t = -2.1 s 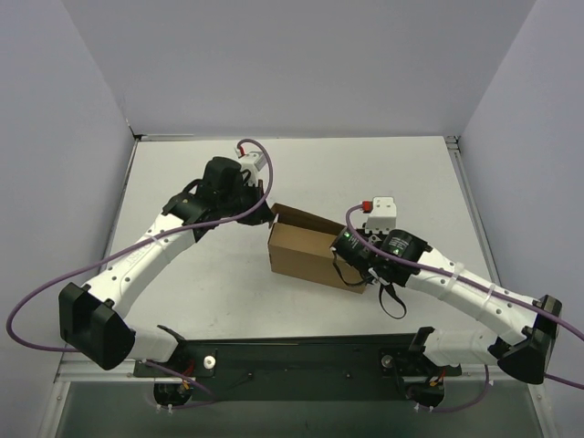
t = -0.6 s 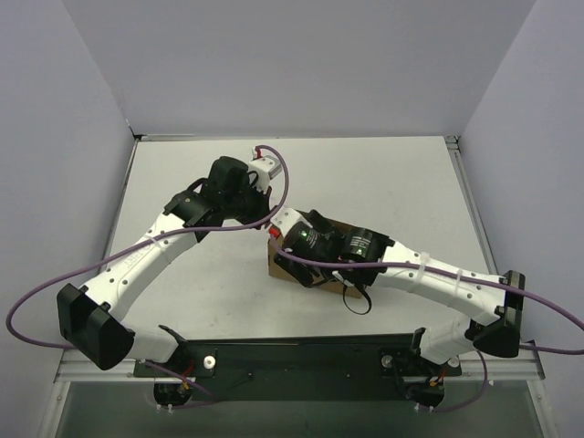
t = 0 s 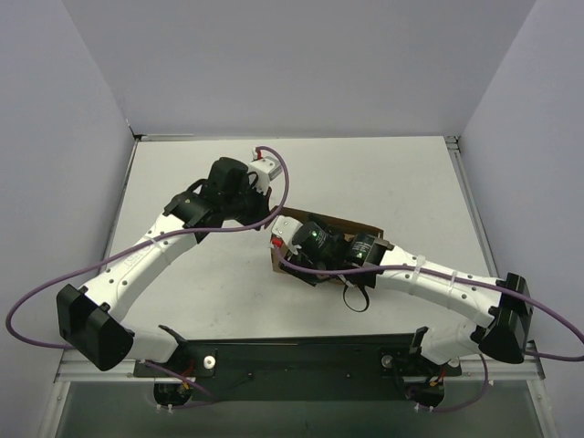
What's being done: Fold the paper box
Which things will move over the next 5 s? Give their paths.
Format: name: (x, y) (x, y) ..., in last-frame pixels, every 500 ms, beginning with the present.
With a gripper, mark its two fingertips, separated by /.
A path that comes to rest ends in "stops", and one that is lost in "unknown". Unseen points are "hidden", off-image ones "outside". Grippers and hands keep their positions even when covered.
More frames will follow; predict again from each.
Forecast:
robot's left gripper: (270, 217)/(270, 217) (270, 217)/(270, 217) (272, 219)/(272, 219) (278, 221)/(278, 221) stops
robot's right gripper: (305, 265)/(319, 239) (307, 261)/(321, 234) (314, 257)/(326, 234) stops

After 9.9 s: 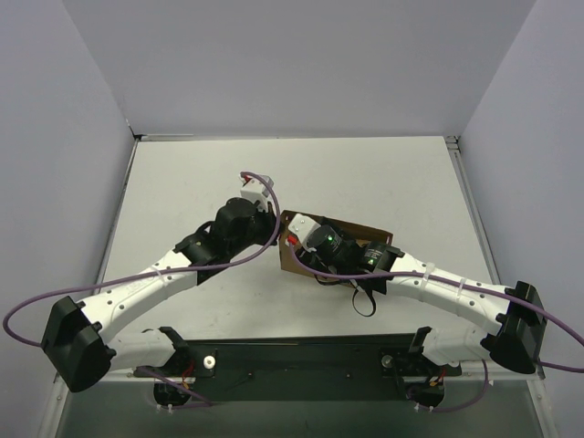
brown cardboard box: (336, 249) (335, 250) (332, 254) (329, 254) (329, 254) (328, 254) stops
robot's left gripper: (282, 226)/(282, 226) (280, 229)/(280, 229) (280, 228)/(280, 228) (276, 227)/(276, 227) (276, 228)/(276, 228) (278, 229)/(278, 229) (279, 231)/(279, 231) (279, 231)/(279, 231) (265, 237)/(284, 247) (263, 223)/(277, 230) (270, 221)/(283, 227)
robot's right gripper: (319, 255)/(331, 240) (319, 256)/(331, 240) (324, 262)/(344, 243) (360, 255)/(387, 244) (390, 248)/(414, 246) (383, 242)/(398, 241) (386, 244)/(386, 244) (384, 252)/(384, 252) stops

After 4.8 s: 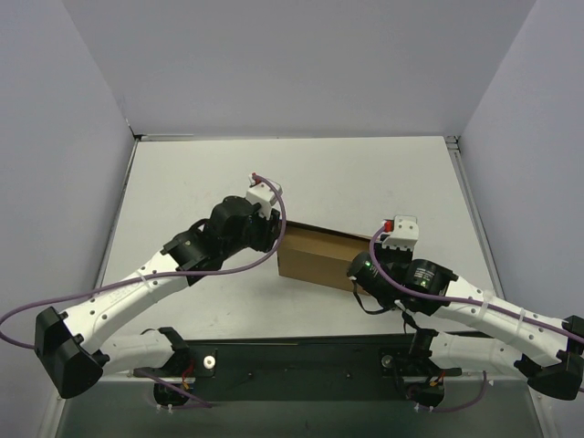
brown cardboard box: (326, 257) (326, 257) (326, 257) (326, 258) (326, 260) (328, 261) (330, 264) (331, 271) stops
robot's left gripper: (267, 224)/(280, 231) (279, 221)/(282, 222) (280, 224)/(280, 224) (279, 230)/(279, 230) (279, 231)/(279, 231) (280, 232)/(280, 232) (281, 236)/(281, 236) (266, 243)/(287, 256) (268, 247)/(290, 263) (275, 237)/(297, 243) (282, 247)/(294, 250)
robot's right gripper: (386, 254)/(386, 254) (386, 254)/(386, 254) (386, 254)/(386, 254) (384, 257)/(392, 258) (372, 267)/(397, 264) (362, 240)/(377, 238) (364, 244)/(376, 244) (368, 247)/(380, 249) stops

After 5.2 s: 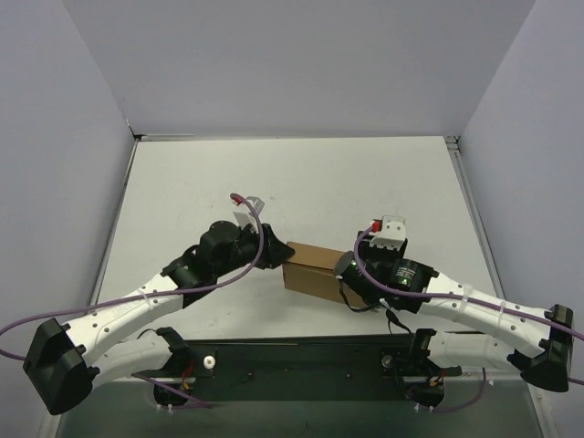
robot's right gripper: (366, 249)/(382, 251) (384, 251)/(408, 258) (391, 268)/(409, 276) (391, 271)/(394, 273) (392, 273)/(392, 273) (391, 276)/(391, 276) (390, 279)/(402, 284) (389, 283)/(394, 286) (389, 285)/(389, 285) (388, 287)/(393, 289) (385, 291)/(387, 292)

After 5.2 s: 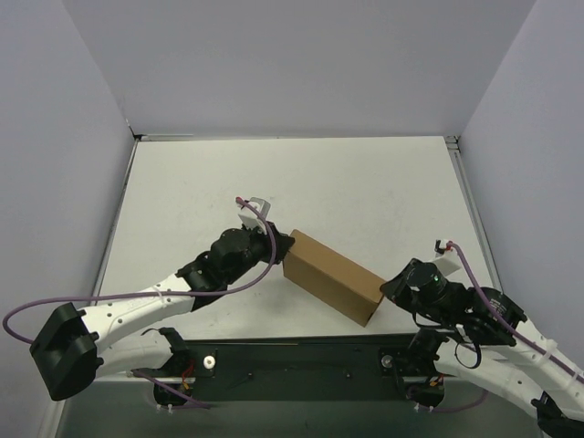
brown cardboard box: (333, 277) (323, 274) (316, 274) (314, 274) (313, 274) (312, 276) (311, 276) (308, 276) (304, 276) (311, 273) (311, 273)
robot's left gripper: (287, 240)/(294, 242) (266, 235)/(286, 239) (256, 236)/(274, 236) (256, 241)/(268, 241) (261, 242)/(266, 242) (259, 244)/(263, 245) (259, 244)/(263, 244) (263, 234)/(266, 234) (242, 241)/(249, 240) (218, 268)/(242, 266) (193, 224)/(221, 220)
robot's right gripper: (381, 291)/(383, 292) (370, 285)/(372, 286) (365, 283)/(367, 284) (365, 283)/(366, 284) (364, 283)/(366, 284) (362, 285)/(364, 285) (361, 289)/(363, 290) (350, 299)/(352, 300) (334, 302)/(337, 302) (304, 308)/(330, 294) (294, 309)/(313, 287)

